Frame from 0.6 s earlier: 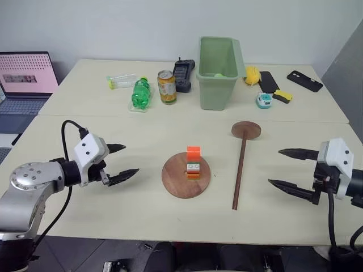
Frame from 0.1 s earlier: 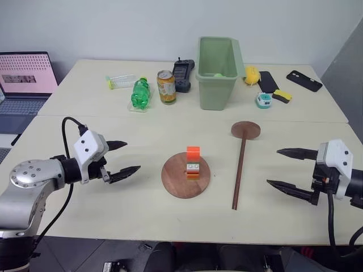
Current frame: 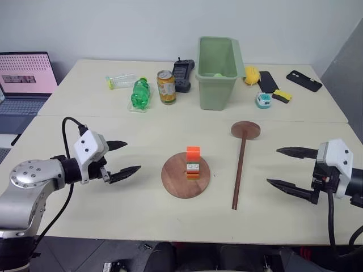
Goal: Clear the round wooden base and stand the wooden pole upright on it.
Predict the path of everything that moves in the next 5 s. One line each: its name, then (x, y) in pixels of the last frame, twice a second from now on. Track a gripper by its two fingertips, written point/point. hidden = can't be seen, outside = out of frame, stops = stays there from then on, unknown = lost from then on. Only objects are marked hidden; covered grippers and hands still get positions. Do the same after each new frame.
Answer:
multicolored toy block stack: (193, 163) (193, 163) (193, 163) (194, 163) (196, 163) (197, 160) (158, 126) (79, 126) (77, 128) (76, 128) (72, 128)
small green brick: hidden hidden hidden hidden hidden (193, 137) (209, 153) (211, 153) (210, 153) (209, 153) (207, 153)
left gripper: (128, 144)/(141, 166) (150, 140)/(160, 163) (172, 136)/(179, 161) (191, 136)/(195, 161) (199, 146)/(200, 165) (196, 144)/(199, 157) (151, 113)/(158, 124) (69, 116)/(80, 121) (67, 120)/(80, 124) (67, 123)/(90, 132) (160, 141)/(164, 169)
right gripper: (276, 150)/(267, 179) (268, 150)/(258, 179) (260, 149)/(249, 178) (254, 148)/(242, 177) (251, 148)/(238, 178) (250, 150)/(238, 180) (245, 146)/(233, 176) (232, 145)/(226, 177) (231, 146)/(227, 180) (236, 147)/(229, 178) (249, 145)/(235, 165)

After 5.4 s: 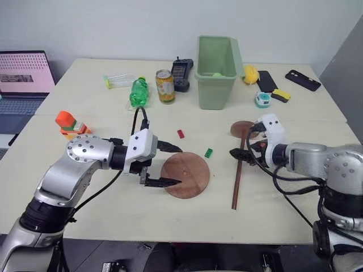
multicolored toy block stack: (74, 128) (70, 130) (68, 130) (66, 130) (69, 130) stops
wooden pole with disc top: (241, 154) (239, 154) (237, 148) (218, 129) (178, 99) (174, 116) (172, 124) (172, 126) (175, 129) stops
left gripper: (183, 151)/(182, 182) (190, 149)/(191, 179) (186, 149)/(186, 178) (168, 152)/(170, 181) (143, 164)/(147, 192) (145, 163)/(150, 191) (146, 162)/(150, 190) (145, 161)/(149, 189) (144, 162)/(149, 189) (145, 163)/(149, 190) (148, 160)/(152, 188)
right gripper: (246, 146)/(229, 152) (242, 145)/(229, 147) (237, 142)/(228, 145) (214, 125)/(207, 129) (168, 103)/(164, 109) (165, 122)/(161, 125) (163, 128)/(159, 132) (164, 130)/(160, 134) (167, 133)/(163, 137) (170, 136)/(166, 140) (173, 146)/(167, 160)

